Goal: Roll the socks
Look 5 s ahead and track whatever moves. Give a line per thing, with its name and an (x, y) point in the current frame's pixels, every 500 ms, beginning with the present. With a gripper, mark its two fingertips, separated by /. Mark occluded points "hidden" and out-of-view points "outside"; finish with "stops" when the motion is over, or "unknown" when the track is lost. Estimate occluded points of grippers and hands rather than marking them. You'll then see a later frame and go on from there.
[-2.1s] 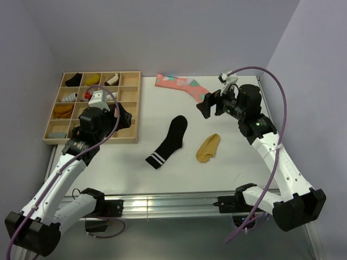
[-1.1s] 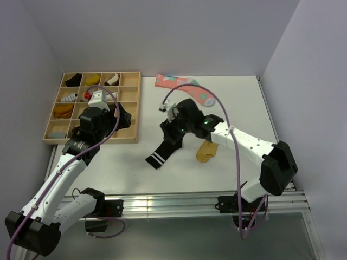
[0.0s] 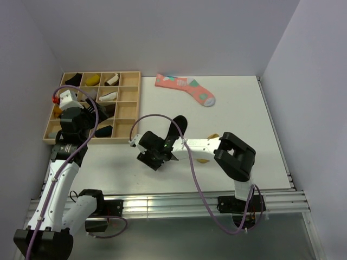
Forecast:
black sock with white stripes: (169, 142) (169, 142) (172, 139) (175, 137) (178, 138) (180, 137) (181, 136) stops
robot's left gripper: (86, 116)/(102, 107) (87, 116)/(103, 107) (89, 116)/(105, 108) (121, 121)/(129, 118) (146, 135)/(152, 135) (160, 143)/(165, 146) (169, 150)/(174, 153) (173, 148)/(178, 152) (174, 152)/(179, 155) (176, 150)/(181, 154) (178, 150)/(181, 153)
robot's right gripper: (151, 166)/(156, 158) (150, 168)/(154, 161) (153, 163)/(153, 163) (166, 158)/(167, 157) (169, 162)/(169, 162) (173, 158)/(173, 158) (176, 156)/(176, 156) (178, 156)/(178, 156) (182, 153)/(182, 153) stops

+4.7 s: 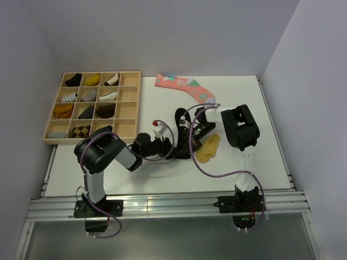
black sock with white stripes: (183, 134) (183, 135) (183, 135) (183, 135) (181, 134) (176, 135) (174, 136) stops
robot's left gripper: (177, 149)/(181, 152) (178, 151)/(181, 153) (179, 152)/(181, 153) (180, 151)/(180, 151) (174, 151)/(174, 151) (172, 153)/(172, 153) (176, 154)/(176, 154) stops
robot's right gripper: (182, 155)/(183, 155) (183, 155)/(183, 155) (183, 155)/(183, 155) (182, 151)/(186, 151) (186, 144)/(189, 143) (177, 144)/(179, 143) (179, 140)/(184, 137) (191, 132)/(195, 130) (186, 153)/(187, 148) (178, 161)/(178, 155) (177, 162)/(177, 157)

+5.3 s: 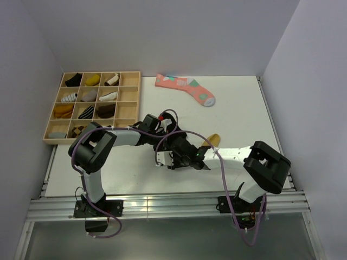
mustard yellow sock: (208, 148) (208, 148) (208, 148) (208, 148) (208, 148) (208, 148) (208, 148) (208, 148) (210, 148) (214, 149) (218, 150)
robot's left gripper: (174, 155)/(174, 155) (174, 155)/(174, 155) (168, 157)/(169, 157) (160, 150)/(164, 149) (167, 149)/(171, 150) (174, 153)/(178, 155) (175, 154)/(179, 157) (177, 156)/(179, 157) (181, 156)/(181, 156) (178, 156)/(178, 156) (173, 155)/(173, 155)
robot's right gripper: (177, 161)/(177, 155) (177, 156)/(177, 155) (177, 159)/(177, 158) (179, 160)/(179, 159) (179, 159)/(179, 158) (179, 159)/(180, 159) (181, 159)/(181, 159) (181, 158)/(182, 158) (183, 156)/(185, 154) (194, 150)/(197, 148) (205, 150)/(208, 147)

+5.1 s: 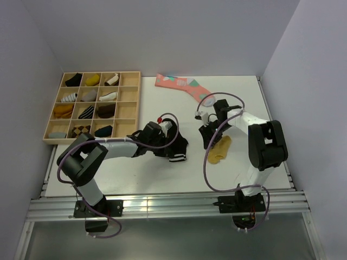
robot's left gripper: (173, 155)/(173, 155) (172, 157)/(172, 157) (172, 159)/(172, 159) (171, 160)/(172, 160) (171, 160)/(172, 160) (171, 160)/(172, 160) (171, 161)/(172, 161) (169, 160)/(172, 159) (165, 156)/(170, 156) (170, 153)/(175, 155) (175, 154)/(180, 156)
robot's right gripper: (204, 148)/(207, 145) (191, 153)/(192, 148) (183, 157)/(183, 152) (182, 158)/(182, 153) (183, 159)/(183, 154) (179, 165)/(179, 160) (178, 164)/(178, 162) (180, 162)/(180, 162) (181, 162)/(181, 162) (183, 160)/(183, 160) (184, 160)/(184, 160)

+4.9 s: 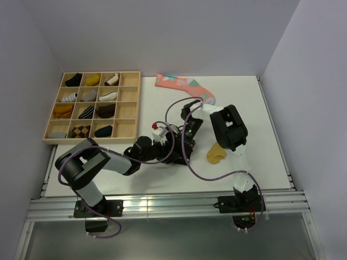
black sock with white stripes: (179, 146) (179, 146) (179, 146) (180, 146) (180, 148) (178, 152) stops
robot's left gripper: (175, 153)/(180, 156) (176, 155)/(181, 158) (177, 156)/(181, 158) (182, 158)/(182, 158) (180, 160)/(180, 160) (177, 165)/(177, 165) (179, 166)/(179, 166) (179, 166)/(179, 166) (173, 165)/(177, 163) (163, 158)/(167, 157) (170, 153)/(175, 154)
robot's right gripper: (184, 160)/(184, 160) (184, 159)/(184, 159) (185, 159)/(185, 159) (186, 159)/(187, 159) (188, 146)/(190, 142) (195, 149)/(197, 144) (186, 170)/(185, 160) (184, 174)/(183, 165) (183, 170)/(183, 167) (183, 164)/(183, 162) (183, 163)/(183, 162)

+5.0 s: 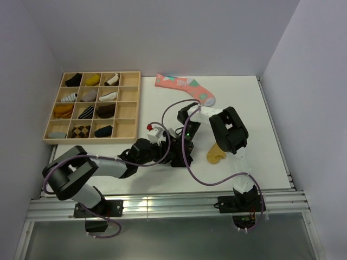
black sock with white stripes: (180, 152) (180, 152) (180, 152) (180, 152) (180, 152) (176, 153) (175, 155) stops
robot's left gripper: (170, 153)/(175, 155) (177, 157)/(181, 160) (177, 158)/(181, 160) (178, 158)/(180, 160) (181, 159)/(181, 159) (177, 160)/(177, 160) (176, 164)/(176, 164) (176, 168)/(176, 168) (176, 169)/(176, 169) (169, 157)/(172, 157) (155, 163)/(158, 162)
robot's right gripper: (183, 163)/(183, 162) (183, 163)/(183, 162) (183, 162)/(184, 162) (183, 162)/(184, 161) (185, 161)/(186, 158) (191, 155)/(193, 150) (189, 164)/(189, 153) (183, 175)/(180, 163) (181, 173)/(180, 169) (180, 172)/(179, 168) (180, 165)/(179, 163)

